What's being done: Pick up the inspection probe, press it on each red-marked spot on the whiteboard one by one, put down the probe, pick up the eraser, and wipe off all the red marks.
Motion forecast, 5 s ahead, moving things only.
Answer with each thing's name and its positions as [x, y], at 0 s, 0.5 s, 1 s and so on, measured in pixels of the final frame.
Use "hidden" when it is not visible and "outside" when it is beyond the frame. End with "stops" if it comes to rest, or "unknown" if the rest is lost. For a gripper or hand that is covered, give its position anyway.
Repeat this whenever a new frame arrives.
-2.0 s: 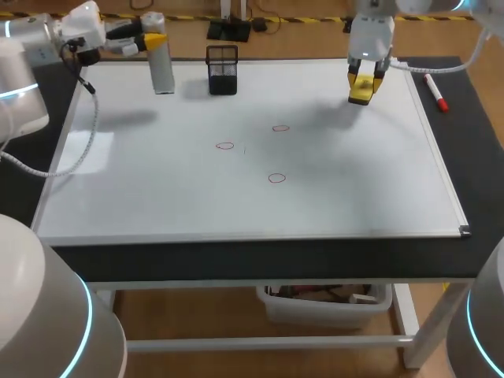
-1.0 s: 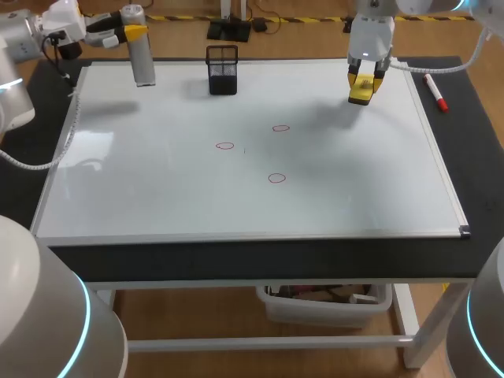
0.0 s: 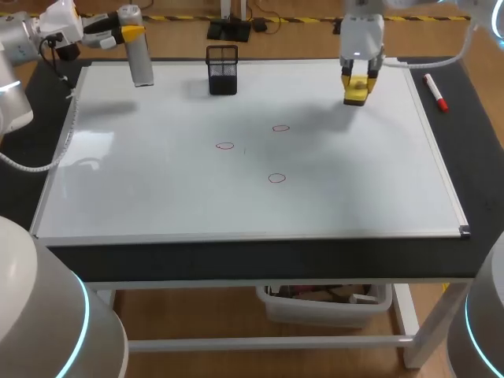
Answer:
yellow whiteboard eraser: [356, 91] [329, 96] [306, 103] [282, 109] [258, 116] [239, 124] [225, 132] [220, 137] [218, 140] [220, 141] [228, 139]
robot's right gripper: [359, 87] [330, 93] [307, 96] [282, 100] [257, 112] [237, 120] [223, 128] [216, 132] [215, 137] [217, 137] [226, 135]

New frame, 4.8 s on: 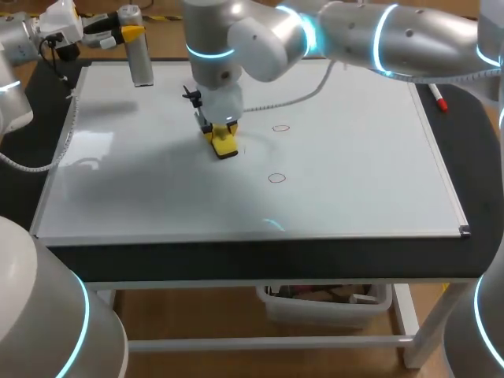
grey inspection probe: [137, 46] [137, 46] [137, 46] [137, 46] [137, 46] [137, 46] [137, 46] [137, 46] [139, 47] [142, 49] [154, 54]
yellow whiteboard eraser: [224, 140] [233, 138] [246, 128] [269, 111] [307, 102] [348, 101] [373, 101] [381, 103] stops
robot's left gripper: [135, 20] [135, 20] [135, 20] [135, 20] [135, 20] [135, 20] [135, 20] [135, 20] [135, 20] [136, 22] [153, 28]
robot's right gripper: [221, 136] [233, 133] [242, 125] [267, 107] [312, 96] [356, 95] [380, 98] [385, 100] [388, 102] stops

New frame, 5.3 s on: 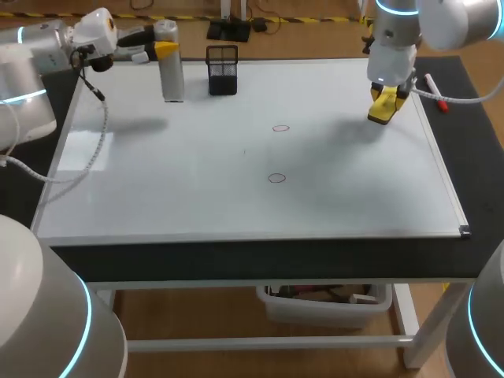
grey inspection probe: [170, 61] [201, 72] [229, 80] [252, 82] [264, 87] [276, 91] [283, 94] [283, 94] [282, 95] [281, 90] [267, 79]
robot's left gripper: [171, 36] [205, 45] [235, 56] [263, 56] [282, 63] [289, 67] [290, 73] [288, 74] [288, 74] [288, 69] [276, 57]

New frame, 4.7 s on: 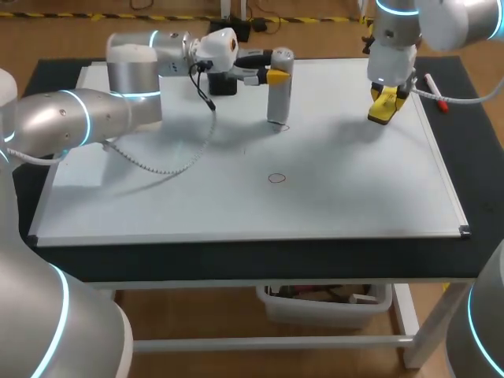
grey inspection probe: [280, 86] [259, 75] [226, 66] [197, 62] [177, 60] [162, 61] [154, 64] stops
yellow whiteboard eraser: [384, 106] [384, 106] [384, 106] [384, 106] [384, 106] [384, 106] [381, 106] [369, 107] [335, 110] [309, 114] [287, 119]
robot's left gripper: [286, 64] [264, 52] [231, 43] [196, 39] [176, 37] [159, 38] [151, 40] stops
robot's right gripper: [389, 103] [389, 103] [389, 103] [389, 103] [389, 103] [389, 103] [389, 103] [373, 105] [337, 106] [305, 108] [275, 114]

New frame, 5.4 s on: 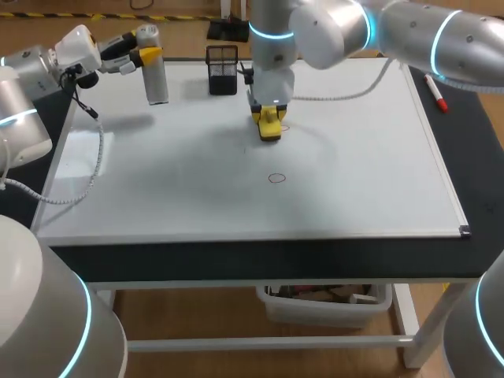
grey inspection probe: [154, 65] [154, 65] [154, 65] [154, 65] [154, 65] [154, 65] [154, 65] [154, 65] [158, 66] [174, 78] [198, 94]
yellow whiteboard eraser: [269, 123] [273, 124] [285, 123] [297, 122] [321, 111] [352, 102] [377, 101] [383, 102] stops
robot's left gripper: [151, 40] [151, 40] [151, 40] [151, 40] [151, 40] [151, 40] [151, 40] [151, 40] [156, 42] [173, 55] [199, 71]
robot's right gripper: [269, 118] [272, 121] [285, 121] [299, 119] [318, 106] [356, 97] [384, 99] stops

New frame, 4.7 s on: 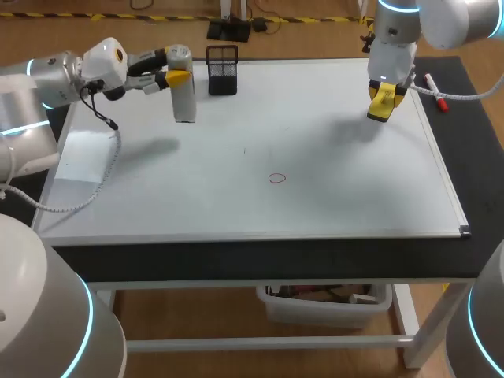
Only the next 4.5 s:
grey inspection probe: [182, 83] [208, 102] [230, 120] [256, 135] [272, 139] stops
robot's left gripper: [183, 61] [210, 80] [232, 99] [260, 112] [277, 116] [280, 119] [281, 121] [279, 120] [279, 121] [278, 116]

